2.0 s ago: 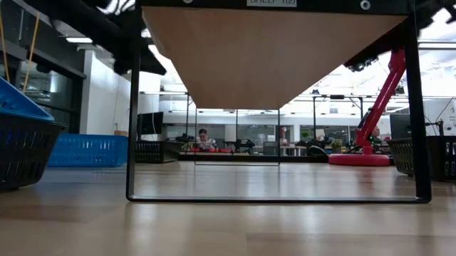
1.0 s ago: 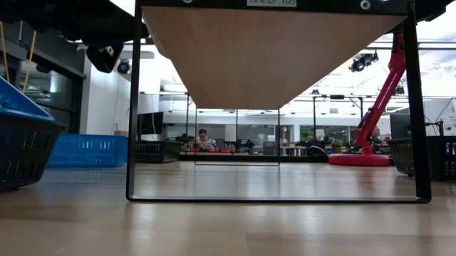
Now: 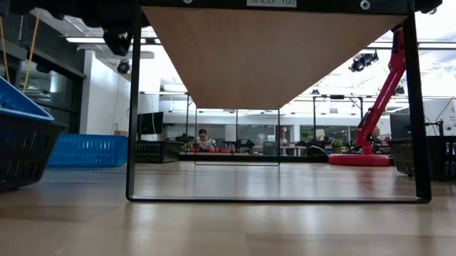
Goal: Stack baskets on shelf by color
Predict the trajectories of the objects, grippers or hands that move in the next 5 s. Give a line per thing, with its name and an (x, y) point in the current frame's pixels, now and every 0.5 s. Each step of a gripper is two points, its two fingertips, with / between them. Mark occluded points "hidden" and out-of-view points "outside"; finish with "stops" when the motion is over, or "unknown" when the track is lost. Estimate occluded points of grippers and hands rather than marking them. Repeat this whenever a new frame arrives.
left gripper: (120, 54)/(164, 25) outside outside outside outside outside outside (94, 43)/(97, 38) (98, 32)/(100, 26) (99, 30)/(101, 25) (99, 28)/(102, 22)
right gripper: (330, 30)/(337, 33) (330, 30)/(337, 33) (331, 30)/(338, 33) (331, 30)/(338, 33) (355, 45)/(381, 46) (379, 60)/(423, 59) (387, 68)/(446, 66) (383, 70)/(449, 68) outside outside outside

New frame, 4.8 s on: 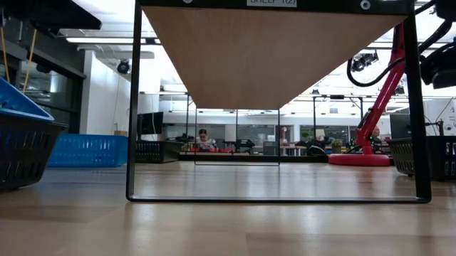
black plastic basket: (432, 158) (432, 158) (432, 158) (426, 157) (416, 156) (413, 157) (413, 157) (413, 157) hidden hidden hidden
right gripper: outside outside outside outside outside (453, 103)/(455, 92) outside outside outside outside (321, 59)/(325, 62)

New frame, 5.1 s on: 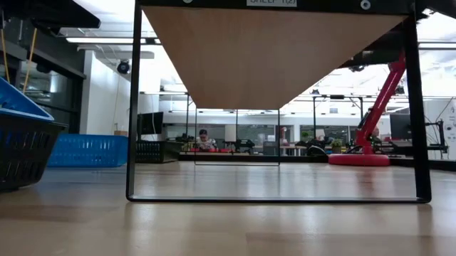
left gripper: (98, 28)/(100, 22) (98, 28)/(100, 22) (98, 28)/(100, 22) (98, 28)/(100, 22) (98, 28)/(100, 22) (98, 28)/(100, 22) (98, 28)/(101, 22) (101, 24)/(104, 19) (106, 28)/(109, 22) (116, 39)/(119, 33) (134, 47)/(138, 42)
right gripper: (321, 59)/(325, 62) outside outside outside outside outside outside (338, 66)/(343, 69) (330, 70)/(352, 75) (314, 66)/(361, 74) (309, 62)/(354, 71)

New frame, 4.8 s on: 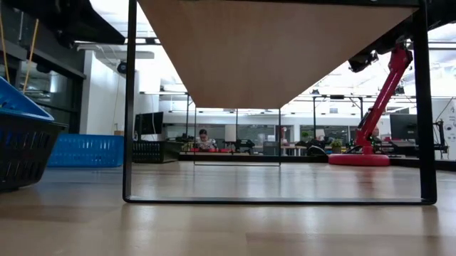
left gripper: (123, 44)/(126, 39) (152, 50)/(156, 47) (165, 59)/(169, 56) (171, 61)/(177, 58) (171, 72)/(191, 66) (177, 90)/(204, 82) (183, 91)/(203, 84) (187, 87)/(197, 84) (174, 70)/(186, 67) (155, 48)/(183, 43) (148, 44)/(191, 39)
right gripper: (309, 63)/(354, 71) (309, 62)/(355, 71) (305, 63)/(349, 72) (299, 69)/(339, 78) (294, 64)/(328, 71) (292, 60)/(321, 67) (298, 63)/(316, 68) (309, 69)/(316, 71) (309, 67)/(320, 70) (306, 62)/(335, 66) (306, 61)/(341, 66)

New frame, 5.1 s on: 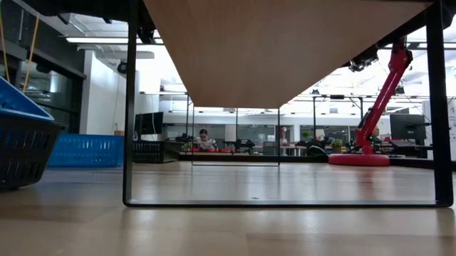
left gripper: (146, 43)/(192, 38) (149, 40)/(194, 35) (152, 38)/(195, 33) (153, 36)/(196, 31) outside outside outside outside outside outside (171, 50)/(190, 44)

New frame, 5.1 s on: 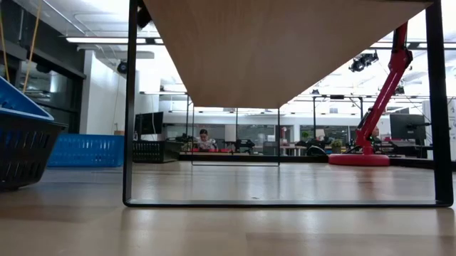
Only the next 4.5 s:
black plastic basket: (154, 151) (154, 151) (154, 151) (154, 151) (161, 124) (176, 84) hidden hidden hidden hidden
left gripper: (171, 50)/(190, 44) (153, 97)/(176, 95) (135, 144)/(161, 145) (152, 147)/(157, 147) (162, 116)/(165, 116) (175, 72)/(178, 70) outside outside outside outside

